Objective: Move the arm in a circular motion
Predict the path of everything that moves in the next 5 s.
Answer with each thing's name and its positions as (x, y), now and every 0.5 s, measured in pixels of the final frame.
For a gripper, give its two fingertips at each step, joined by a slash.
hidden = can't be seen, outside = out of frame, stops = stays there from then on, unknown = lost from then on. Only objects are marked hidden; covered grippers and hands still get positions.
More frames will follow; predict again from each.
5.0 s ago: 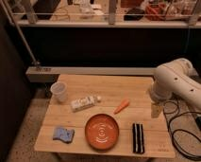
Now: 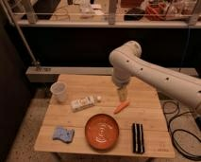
robot's right gripper: (123, 103)/(114, 83) (127, 102)/(118, 83) (128, 102)/(119, 83) (130, 102)/(121, 83) (132, 103)/(123, 83) (132, 105)/(123, 85) (132, 105)/(123, 86) (131, 105)/(122, 86) (131, 106)/(121, 86) (136, 100)/(127, 81) (146, 98)/(139, 80)

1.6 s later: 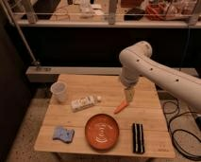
robot's right gripper: (130, 103)/(121, 83) (132, 103)/(123, 84) (133, 105)/(124, 85) (132, 106)/(122, 86) (131, 105)/(122, 85) (131, 105)/(121, 86) (138, 98)/(130, 80) (147, 100)/(141, 82) (158, 120)/(150, 97) (150, 133)/(139, 108) (124, 130)/(111, 108)

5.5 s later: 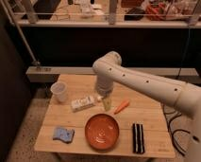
robot's right gripper: (109, 113)/(97, 95) (117, 101)/(108, 84) (136, 99)/(129, 82) (158, 106)/(152, 87) (170, 126)/(162, 103) (154, 135)/(144, 110) (131, 134)/(119, 110) (113, 114)/(102, 95) (119, 102)/(111, 84) (138, 100)/(133, 82) (159, 110)/(153, 90)

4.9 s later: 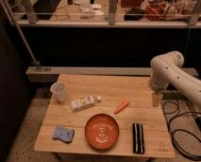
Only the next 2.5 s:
robot's right gripper: (155, 106)/(149, 87) (166, 124)/(158, 101) (151, 133)/(142, 109) (135, 132)/(125, 108) (124, 130)/(113, 107) (116, 126)/(105, 104)

